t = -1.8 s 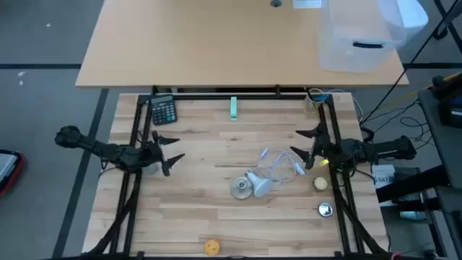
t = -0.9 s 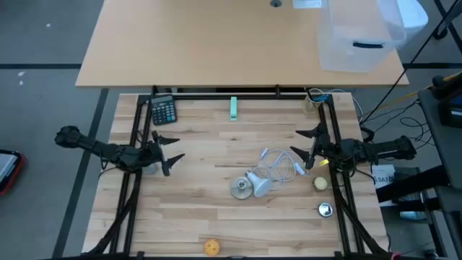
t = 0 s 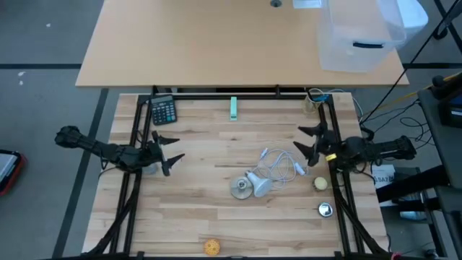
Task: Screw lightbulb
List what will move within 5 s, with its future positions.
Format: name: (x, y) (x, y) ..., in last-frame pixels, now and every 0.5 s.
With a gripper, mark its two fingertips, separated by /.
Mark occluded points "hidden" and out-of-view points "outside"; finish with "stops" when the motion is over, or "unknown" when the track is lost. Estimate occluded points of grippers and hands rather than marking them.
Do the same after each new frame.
robot's left gripper: (180, 140)/(185, 155) (180, 140)/(185, 155) (180, 140)/(185, 155) (181, 141)/(185, 152) (180, 139)/(181, 147) (181, 141)/(179, 149) (183, 145)/(180, 154) (187, 150)/(183, 160) (198, 155)/(197, 166) (206, 165)/(206, 167) (217, 178)/(217, 179)
robot's right gripper: (294, 141)/(298, 127) (308, 142)/(307, 125) (295, 135)/(297, 120) (289, 129)/(291, 115) (272, 126)/(276, 112) (253, 137)/(258, 121) (252, 154)/(254, 136) (255, 165)/(259, 148) (266, 165)/(275, 148) (269, 168)/(279, 153) (263, 188)/(270, 172)

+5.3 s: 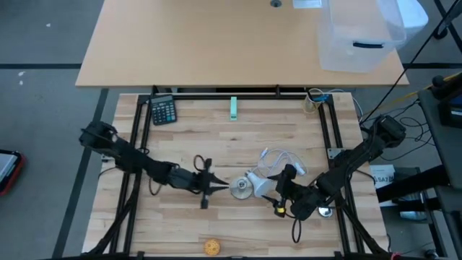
robot's left gripper: (230, 184)/(230, 187) (232, 179)/(232, 194) (238, 176)/(238, 192) (245, 178)/(246, 193) (244, 178)/(245, 190) stops
robot's right gripper: (262, 195)/(267, 178) (263, 200)/(268, 183) (261, 198)/(267, 180) (262, 197)/(268, 179) (261, 199)/(266, 182) (260, 197)/(268, 178) (260, 194)/(268, 177) (256, 180)/(265, 162) (257, 161)/(268, 140) (276, 192)/(281, 168) (273, 200)/(283, 181)

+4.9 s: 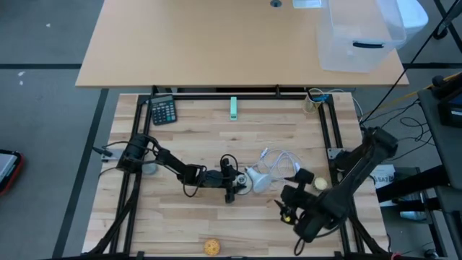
robot's right gripper: (275, 199)/(284, 178) (264, 204)/(277, 189) (263, 200)/(277, 186) (265, 198)/(279, 185) (267, 197)/(281, 184) (264, 201)/(278, 188) (265, 200)/(277, 185) (267, 200)/(279, 186) (264, 202)/(278, 189) (256, 207)/(270, 191) (257, 207)/(270, 190)

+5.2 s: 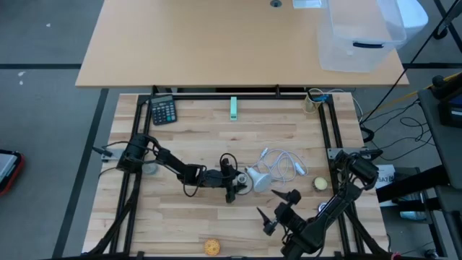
robot's right gripper: (258, 206)/(271, 189) (260, 202)/(274, 187) (258, 194)/(272, 180) (257, 192)/(271, 178) (255, 190)/(269, 177) (257, 193)/(271, 179) (259, 192)/(272, 176) (265, 197)/(278, 181) (270, 199)/(282, 183) (271, 202)/(283, 185) (271, 202)/(283, 185)

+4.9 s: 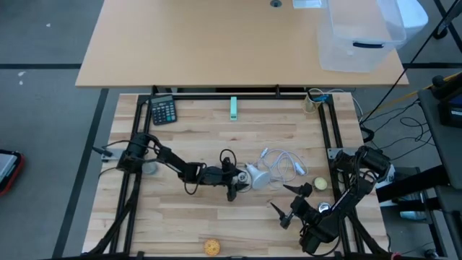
white lamp socket with cord: (258, 177) (258, 180) (259, 181) (259, 183) (259, 183) (259, 183) (259, 183) (258, 182) (254, 177) (250, 172) (247, 169)
robot's left gripper: (246, 173)/(248, 184) (246, 178)/(248, 189) (246, 177)/(246, 189) (243, 153)/(242, 165) (248, 154)/(245, 166) (249, 159)/(246, 170) (249, 160)/(246, 172) (249, 162)/(246, 174) (247, 162)/(244, 174) (244, 162)/(241, 173) (242, 162)/(240, 173)
robot's right gripper: (271, 202)/(283, 185) (271, 202)/(283, 185) (271, 203)/(283, 186) (271, 203)/(283, 186) (271, 202)/(282, 185) (264, 199)/(275, 183) (269, 193)/(269, 193) (266, 186)/(266, 186) (261, 178)/(261, 178) (255, 173)/(255, 173) (253, 171)/(253, 171)

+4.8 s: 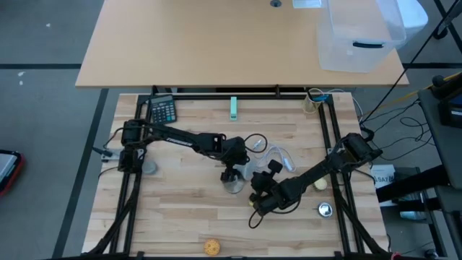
robot's left gripper: (241, 161)/(238, 173) (242, 163)/(240, 172) (242, 163)/(240, 171) (243, 162)/(241, 169) (246, 160)/(244, 168) (248, 162)/(247, 168) (248, 165)/(247, 169) (249, 163)/(246, 172) stops

